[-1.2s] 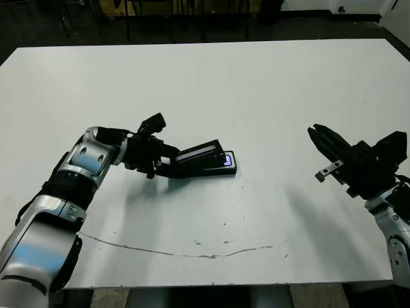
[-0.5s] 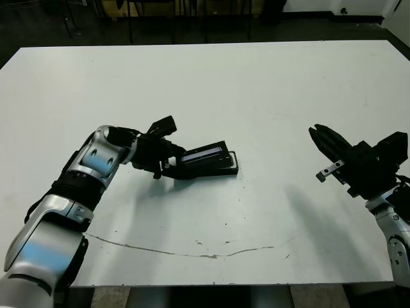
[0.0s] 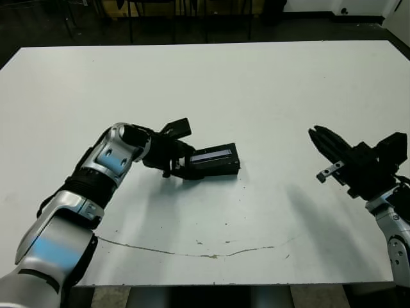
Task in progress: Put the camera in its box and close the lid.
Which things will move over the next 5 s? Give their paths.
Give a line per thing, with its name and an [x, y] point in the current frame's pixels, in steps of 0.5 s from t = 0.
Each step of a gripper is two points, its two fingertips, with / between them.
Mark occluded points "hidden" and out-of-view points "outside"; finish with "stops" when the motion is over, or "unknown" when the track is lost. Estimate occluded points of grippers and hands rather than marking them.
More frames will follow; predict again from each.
left gripper: [205, 176]/[202, 156] [206, 177]/[204, 157] [206, 178]/[204, 157] [207, 178]/[205, 158] [180, 195]/[176, 163] [148, 205]/[139, 164] [166, 166]/[150, 139] [219, 127]/[204, 119] [221, 150]/[217, 148] [215, 149]/[211, 147] [192, 145]/[187, 143]
right gripper: [308, 130]/[314, 126] [309, 130]/[315, 126] [309, 132]/[315, 128] [307, 133]/[313, 130] [302, 135]/[308, 132] [298, 138]/[304, 134] stops

